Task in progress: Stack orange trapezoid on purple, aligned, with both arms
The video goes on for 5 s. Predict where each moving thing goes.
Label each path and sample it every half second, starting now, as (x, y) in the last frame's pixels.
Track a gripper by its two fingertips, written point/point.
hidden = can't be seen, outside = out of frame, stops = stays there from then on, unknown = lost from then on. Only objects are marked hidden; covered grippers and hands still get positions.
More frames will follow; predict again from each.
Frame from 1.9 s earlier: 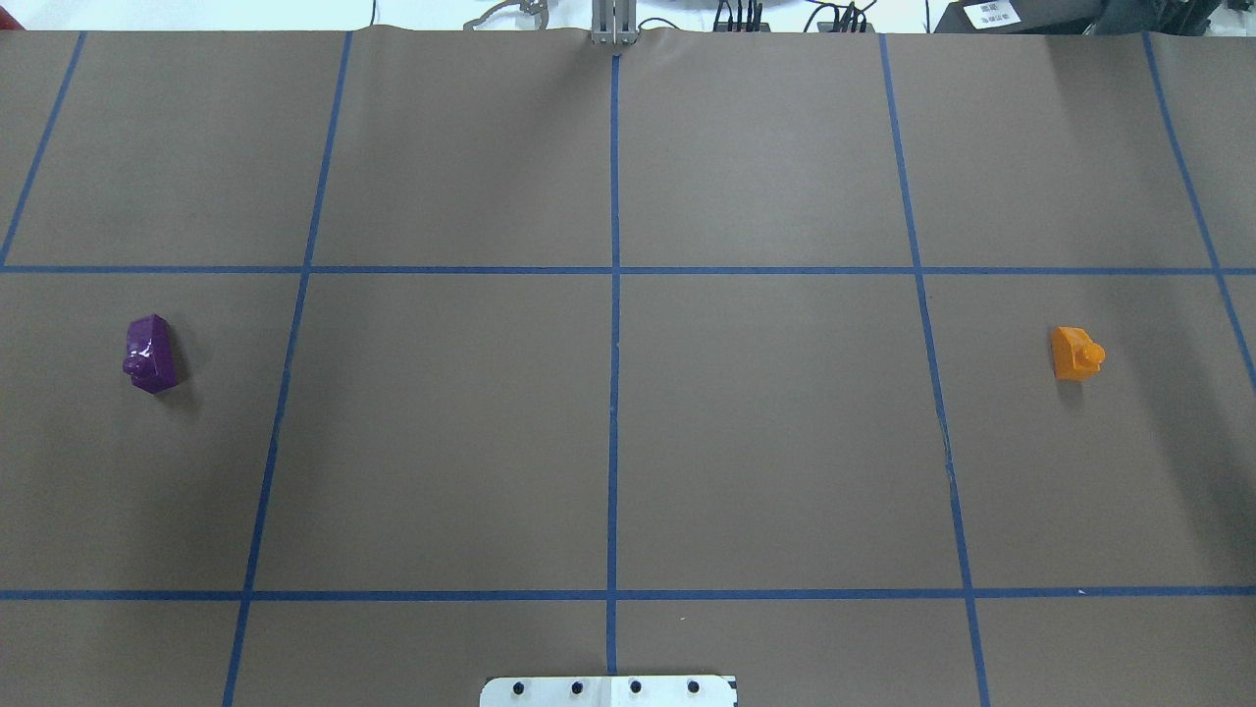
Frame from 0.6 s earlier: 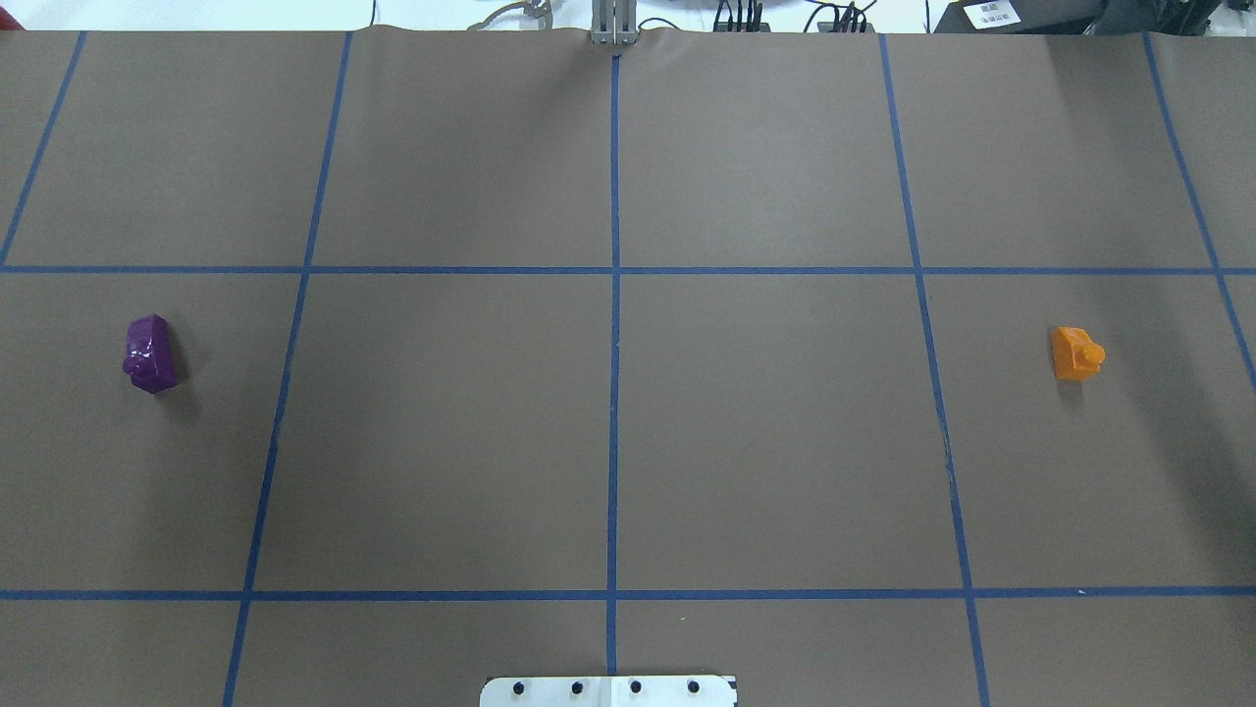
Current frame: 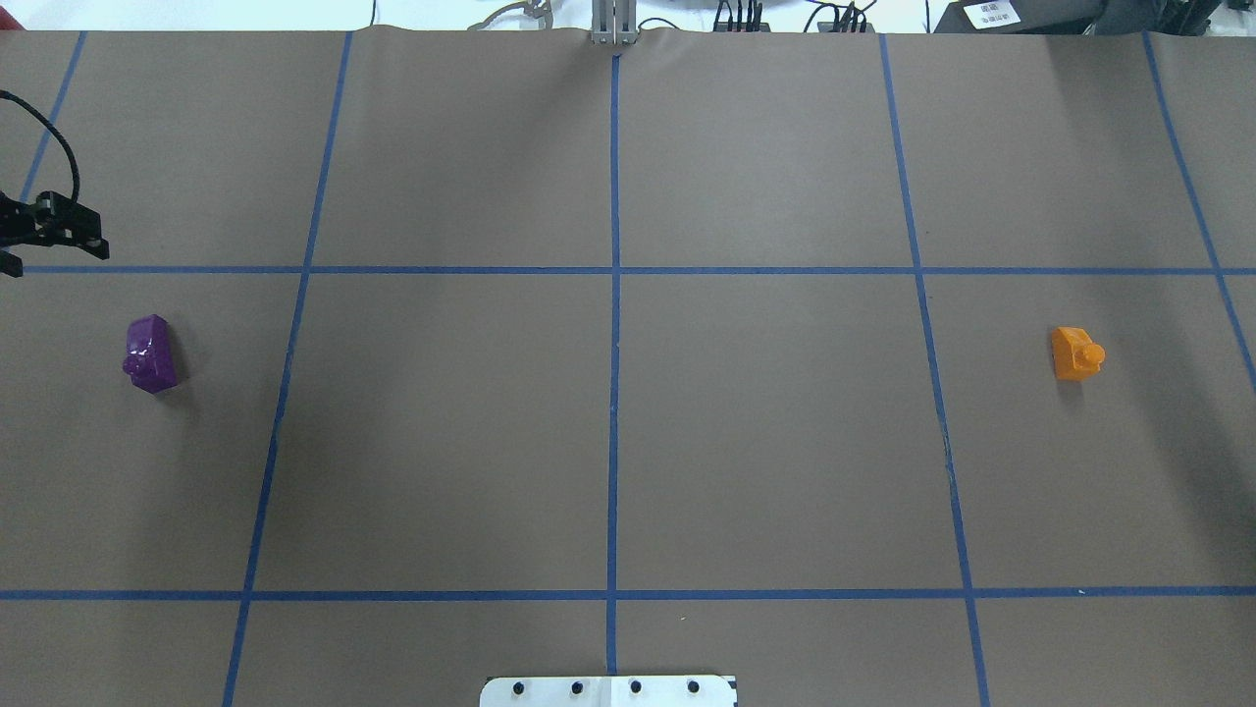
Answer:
purple trapezoid block: (151, 353) (151, 353) (151, 353) (151, 353) (212, 339) (352, 323) (530, 308) (608, 291) (617, 292) stops
robot's left gripper: (23, 265)/(103, 250) (91, 327)/(168, 310) (107, 357)/(182, 342) (134, 362)/(171, 355) (171, 340)/(202, 335) (345, 331)/(375, 334) (529, 306)/(555, 317) (602, 280)/(625, 293) (602, 290)/(623, 304) (591, 275)/(631, 303) (575, 224)/(637, 259)

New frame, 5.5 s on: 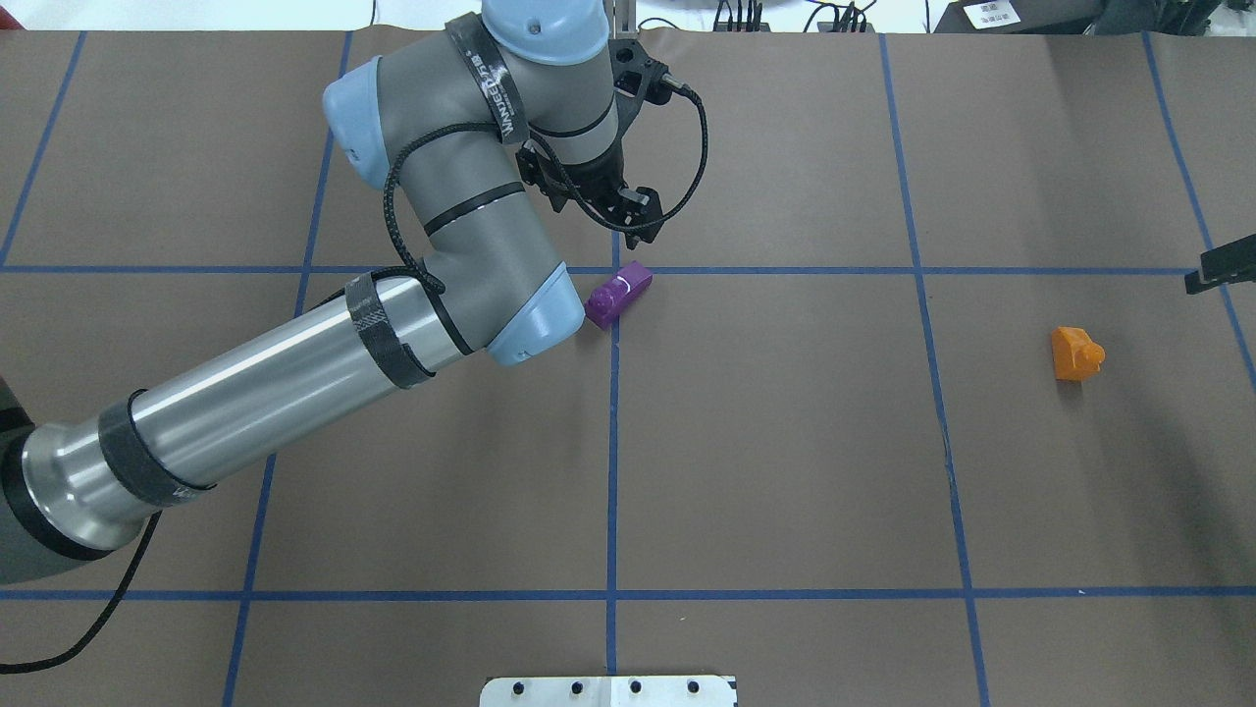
orange trapezoid block: (1075, 353) (1075, 353) (1075, 353) (1075, 353) (1075, 353) (1053, 324) (942, 247) (786, 216) (649, 211) (600, 244) (600, 259)
robot's left gripper: (562, 202)/(629, 237) (551, 198)/(620, 233) (544, 198)/(613, 233) (543, 198)/(612, 233) (542, 198)/(611, 234) (483, 192)/(554, 230) (320, 187)/(388, 230) (161, 192)/(233, 237) outside/(63, 242) outside/(17, 255) outside/(14, 256)
robot's right gripper: (1148, 302)/(1221, 309) (1076, 330)/(1147, 337) (1052, 344)/(1121, 350) (1045, 356)/(1112, 361) (1054, 361)/(1085, 364) (1025, 325)/(1050, 327) (884, 235)/(911, 242) (724, 210)/(751, 222) (620, 218)/(641, 235) (584, 250)/(602, 269) (589, 260)/(605, 280)

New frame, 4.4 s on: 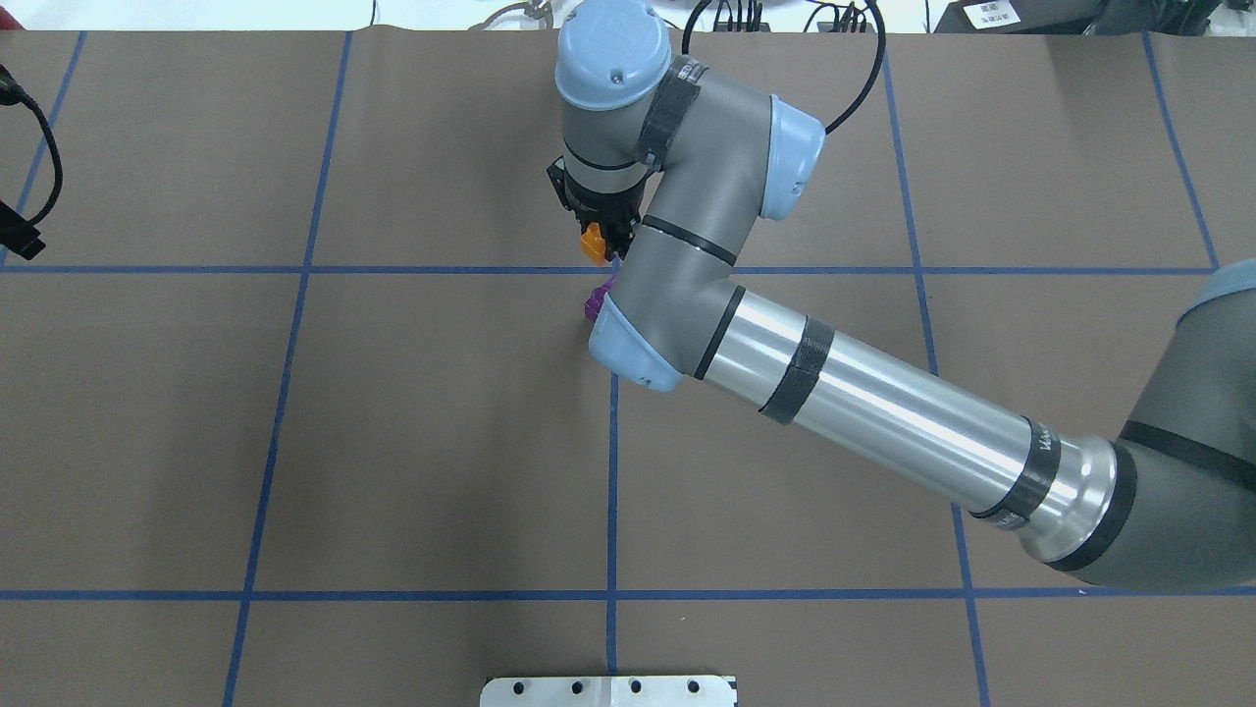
orange trapezoid block: (600, 240) (600, 254) (601, 267) (603, 272) stops
robot's right gripper: (586, 246)/(605, 264) (587, 257)/(604, 277) (590, 266)/(607, 285) (592, 269)/(608, 289) (590, 272)/(606, 292) (594, 275)/(610, 294) stops

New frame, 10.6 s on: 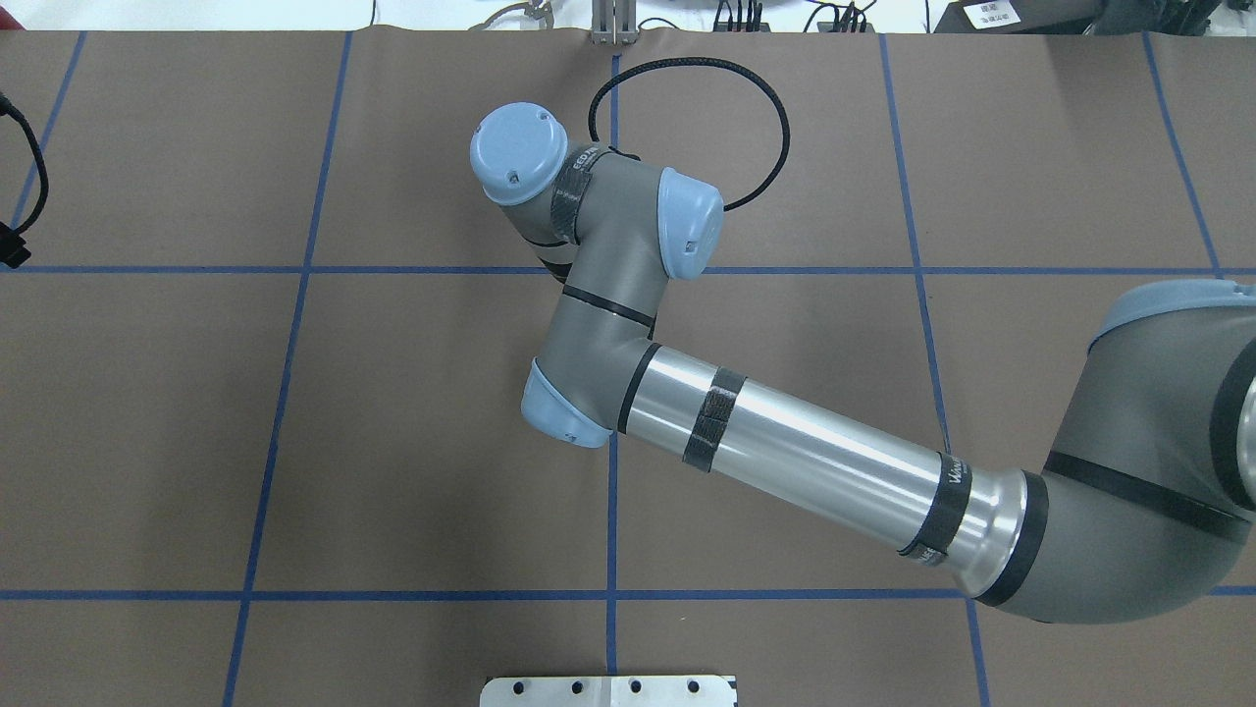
robot's left gripper: outside/(18, 257) outside/(19, 256) outside/(20, 254) outside/(3, 245) outside outside outside outside outside outside outside
robot's right gripper: (601, 294)/(619, 309) (585, 271)/(627, 305) (605, 231)/(662, 277) (770, 216)/(847, 250) (1017, 207)/(1107, 211) outside outside outside outside outside outside

